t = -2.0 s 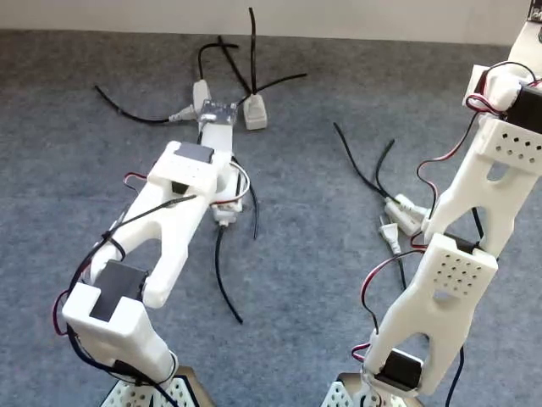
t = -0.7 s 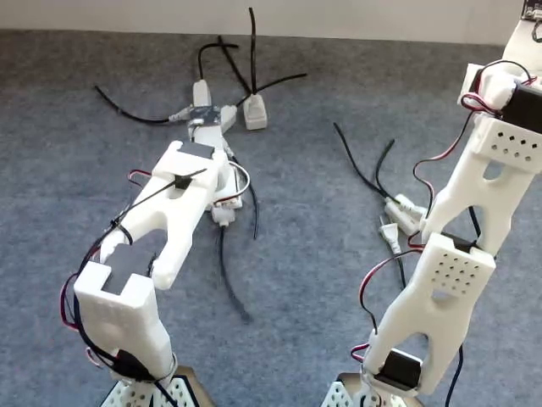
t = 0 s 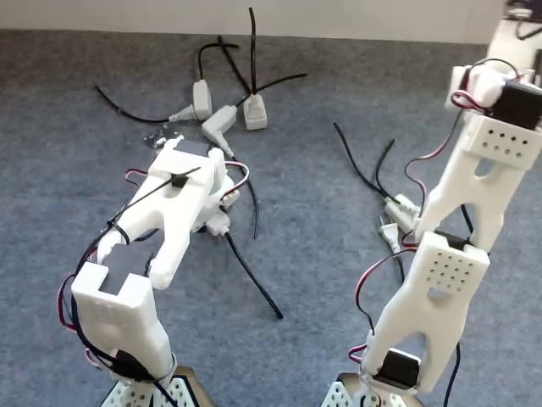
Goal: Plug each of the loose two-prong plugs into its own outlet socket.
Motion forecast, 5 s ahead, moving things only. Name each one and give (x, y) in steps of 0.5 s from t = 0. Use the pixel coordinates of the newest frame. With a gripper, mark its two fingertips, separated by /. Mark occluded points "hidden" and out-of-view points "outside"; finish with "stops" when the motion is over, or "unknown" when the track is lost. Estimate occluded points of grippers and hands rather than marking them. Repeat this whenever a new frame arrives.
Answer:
white outlet socket with black cord: (212, 215) (201, 207) stops
white two-prong plug with black cord: (412, 209) (412, 209) (412, 209) (412, 209) (412, 209) (412, 205) (412, 203) (412, 203) (414, 201) (413, 183) (393, 120)
left gripper: (199, 228)/(229, 209) (181, 208)/(215, 187) (175, 214)/(211, 187) (149, 209)/(181, 180) (133, 207)/(163, 176) (133, 207)/(163, 176) (133, 207)/(163, 176) (133, 207)/(164, 176) (133, 207)/(164, 176) (133, 206)/(165, 176) (135, 204)/(169, 178)
right gripper: (459, 109)/(495, 107) (408, 129)/(444, 125) (401, 180)/(429, 159) (406, 200)/(432, 180) (409, 216)/(432, 195) (411, 216)/(427, 198) (413, 212)/(425, 198) (414, 212)/(424, 198) (414, 210)/(425, 196) (412, 192)/(423, 179) (390, 130)/(402, 117)

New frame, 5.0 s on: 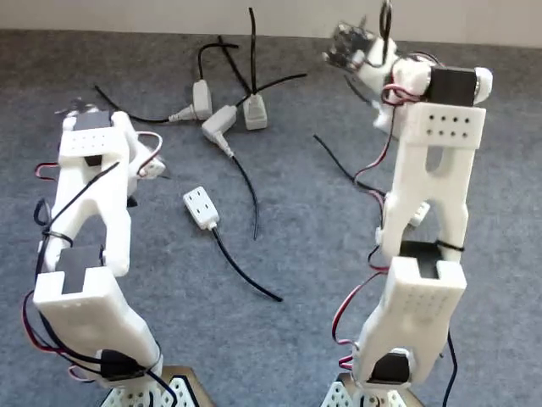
white two-prong plug with black cord: (393, 120) (373, 95) (468, 194) (498, 231) (501, 238) (502, 240) (500, 241) (496, 245) (487, 231) (440, 163) (394, 96)
left gripper: (135, 204)/(169, 178) (164, 202)/(207, 188) (163, 198)/(205, 185) stops
right gripper: (390, 130)/(402, 117) (369, 104)/(383, 92) (462, 201)/(480, 193) (490, 237)/(511, 233) (493, 244)/(515, 240) (495, 245)/(518, 240) (495, 249)/(514, 238) (495, 253)/(506, 240) (486, 239)/(496, 226) (438, 172)/(450, 163) (390, 106)/(404, 99)

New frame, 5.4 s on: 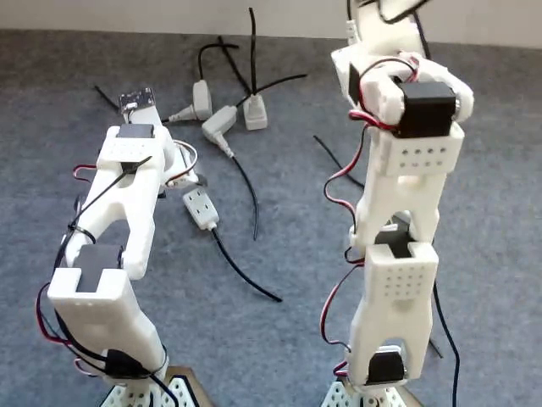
white two-prong plug with black cord: (357, 42) (391, 23) (435, 14) (478, 14) (518, 41) (518, 127) (445, 86) (409, 125) (437, 132) (442, 133) (429, 141)
left gripper: (163, 198)/(206, 185) (163, 198)/(206, 185) (165, 197)/(208, 185) (169, 187)/(210, 175) (171, 176)/(212, 165) (171, 176)/(212, 165) (179, 176)/(219, 167) (218, 167)/(260, 168) (294, 162)/(333, 174) (331, 158)/(366, 177) (345, 151)/(376, 172)
right gripper: (352, 53)/(368, 48) (384, 15)/(394, 26) (430, 3)/(435, 18) (476, 3)/(479, 18) (518, 33)/(519, 47) (518, 123)/(520, 137) (441, 76)/(441, 90) (401, 114)/(402, 129) (430, 119)/(429, 135) (435, 120)/(434, 136) (423, 131)/(422, 144)

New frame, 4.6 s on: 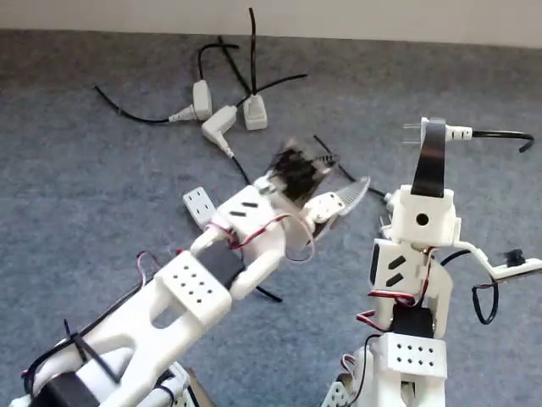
white two-prong plug with black cord: (442, 133) (426, 142) (407, 151) (391, 153) (375, 155) (359, 158) (344, 165) (325, 180) (324, 191) (324, 196) (323, 201)
left gripper: (337, 157)/(370, 177) (347, 150)/(378, 171) (344, 159)/(374, 180) (334, 162)/(363, 185) (325, 165)/(352, 190) (315, 169)/(340, 195) (311, 160)/(336, 185) (304, 154)/(330, 176) (304, 153)/(335, 175) (304, 156)/(336, 177) (304, 159)/(335, 179)
right gripper: (435, 120)/(434, 136) (420, 133)/(419, 146) (401, 141)/(401, 154) (383, 144)/(388, 155) (366, 146)/(375, 156) (348, 149)/(362, 157) (331, 157)/(346, 163) (314, 173)/(329, 171) (314, 184)/(328, 180) (314, 192)/(329, 187) (313, 199)/(329, 194)

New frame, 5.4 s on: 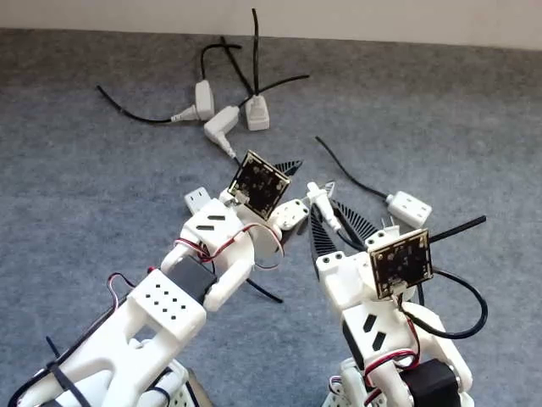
white outlet socket with black cord: (202, 209) (202, 209) (202, 209) (202, 209) (202, 209) (203, 209) (204, 209) (205, 209) (208, 208) (210, 208) (250, 219)
white two-prong plug with black cord: (322, 204) (353, 163) (340, 138) (349, 162) (356, 182) (357, 188) (358, 195) (358, 199) (359, 199) (359, 200) (399, 209)
left gripper: (303, 161)/(335, 181) (283, 164)/(316, 179) (117, 164)/(162, 165) (109, 182)/(153, 176) (109, 198)/(151, 185) (136, 204)/(176, 189) (164, 209)/(201, 193) (184, 214)/(217, 198) (193, 217)/(221, 203) (202, 220)/(225, 208) (240, 226)/(262, 226)
right gripper: (313, 204)/(329, 199) (344, 159)/(361, 160) (324, 132)/(342, 132) (337, 165)/(353, 161) (347, 193)/(362, 186) (348, 202)/(362, 194) (349, 210)/(363, 203) (349, 216)/(363, 208) (349, 217)/(364, 209) (350, 218)/(364, 210) (390, 225)/(404, 220)

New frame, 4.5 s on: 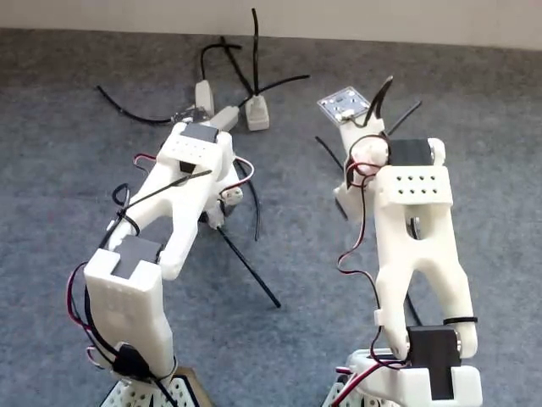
white outlet socket with black cord: (210, 208) (250, 219) (290, 230) (288, 235) (287, 242) (291, 251) (285, 250) (300, 257) (298, 258) (275, 239) (261, 227)
white two-prong plug with black cord: (359, 200) (399, 209) (440, 219) (427, 220) (418, 221) (418, 221) (418, 220) (418, 220) (401, 232) (401, 235) (401, 237)
left gripper: (202, 220)/(225, 208) (240, 226)/(262, 226) (278, 231)/(299, 245) (277, 237)/(297, 250) (277, 241)/(296, 255) (279, 245)/(297, 258) (274, 237)/(283, 248) (215, 197)/(227, 206) (277, 239)/(286, 249) (261, 229)/(272, 237) (252, 223)/(264, 229)
right gripper: (350, 218)/(364, 210) (390, 225)/(404, 220) (429, 232)/(445, 229) (418, 234)/(433, 230) (409, 236)/(424, 230) (409, 234)/(424, 229) (409, 234)/(424, 229) (409, 234)/(424, 229) (395, 244)/(410, 239) stops

